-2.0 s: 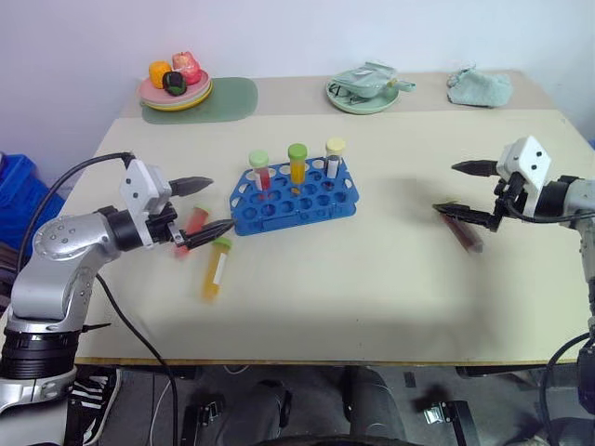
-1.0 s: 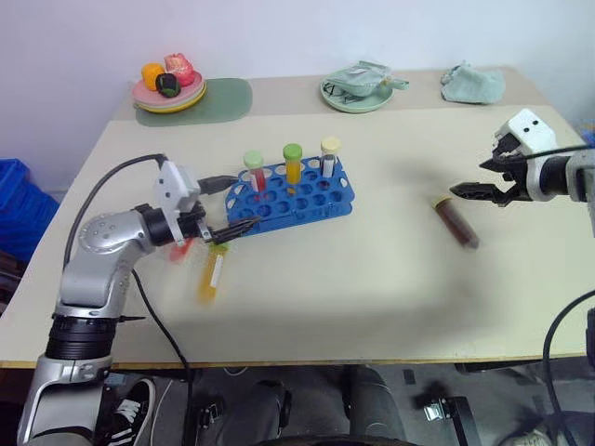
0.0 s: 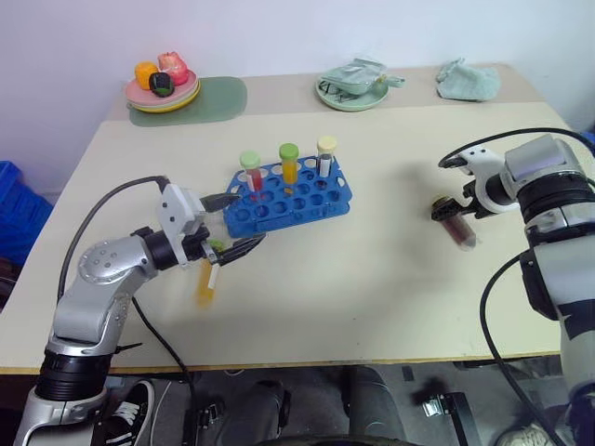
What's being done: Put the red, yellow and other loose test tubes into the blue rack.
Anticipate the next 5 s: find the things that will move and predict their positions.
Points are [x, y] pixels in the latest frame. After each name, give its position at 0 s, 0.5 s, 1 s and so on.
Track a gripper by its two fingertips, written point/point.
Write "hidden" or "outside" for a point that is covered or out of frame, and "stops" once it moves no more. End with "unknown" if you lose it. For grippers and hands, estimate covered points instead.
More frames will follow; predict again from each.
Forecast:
dark brown test tube with cream cap: [455, 223] [436, 192] [417, 161] [382, 159] [347, 166] [319, 172] [319, 181] [319, 189] [327, 189] stops
yellow test tube with green cap: [209, 274] [209, 274] [209, 274] [206, 276] [200, 278] [195, 281] [195, 281] [195, 281] [202, 277] stops
red test tube with pale green cap: hidden hidden [181, 236] [178, 238] [171, 242] [166, 244] [166, 244] [166, 244] [175, 240] stops
left gripper: [241, 196]/[267, 234] [239, 189]/[263, 229] [237, 183]/[260, 223] [228, 181]/[251, 223] [220, 186]/[243, 225] [212, 188]/[236, 227] [211, 186]/[235, 226] [213, 184]/[237, 224] [172, 212]/[205, 236] [164, 233]/[201, 260] [174, 238]/[210, 267]
right gripper: [456, 203]/[431, 216] [438, 171]/[415, 186] [421, 140]/[399, 156] [389, 139]/[367, 152] [356, 147]/[333, 157] [328, 154]/[305, 163] [333, 149]/[306, 168] [343, 150]/[313, 179] [379, 176]/[378, 225] [376, 186]/[382, 238] [371, 189]/[376, 240]

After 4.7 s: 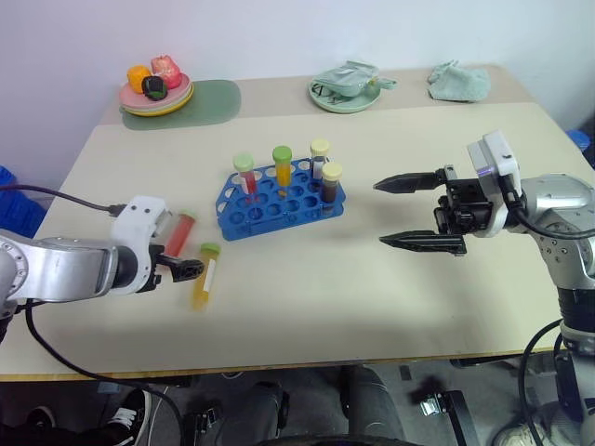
yellow test tube with green cap: [205, 275] [205, 275] [205, 275] [202, 270] [192, 234] [223, 164] [251, 171] [280, 178] [303, 184] [299, 188] [296, 192]
left gripper: [167, 238]/[204, 267] [179, 238]/[214, 267] [190, 243]/[222, 268] [194, 258]/[214, 266] [186, 224]/[205, 231] [215, 149]/[239, 161] [245, 158]/[266, 171] [276, 167]/[293, 182] [301, 174]/[316, 190] [294, 177]/[311, 189] [286, 180]/[307, 192]
right gripper: [373, 187]/[378, 239] [370, 190]/[374, 241] [368, 192]/[371, 243] [368, 191]/[369, 241] [370, 190]/[370, 239] [377, 180]/[372, 228] [381, 178]/[374, 224] [386, 175]/[376, 220] [392, 172]/[379, 216] stops

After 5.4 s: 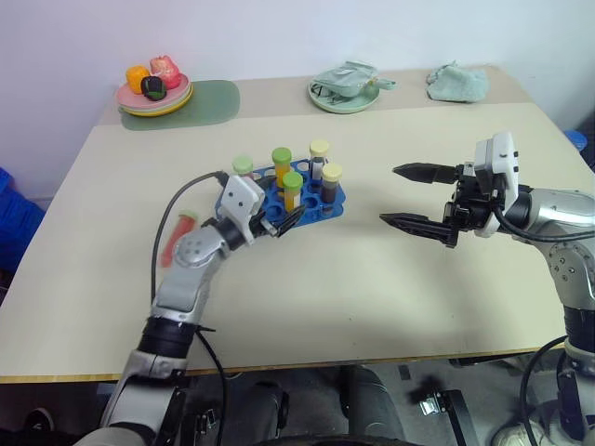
red test tube with pale green cap: [177, 239] [177, 239] [177, 239] [173, 239] [168, 239] [164, 222] [160, 180] [193, 175] [242, 190] [255, 194] [255, 199]
left gripper: [275, 177]/[306, 206] [190, 178]/[232, 206] [124, 199]/[165, 221] [141, 208]/[178, 226] [157, 216]/[184, 230] [160, 205]/[179, 212] [153, 162]/[175, 169] [186, 158]/[209, 168] [234, 178]/[256, 189] [247, 181]/[270, 189] [230, 184]/[257, 199]
right gripper: [392, 170]/[379, 216] [390, 172]/[377, 216] [385, 179]/[380, 227] [382, 186]/[379, 235] [382, 185]/[377, 233] [384, 183]/[377, 230] [386, 180]/[379, 226] [387, 178]/[380, 223] [391, 180]/[383, 226] stops

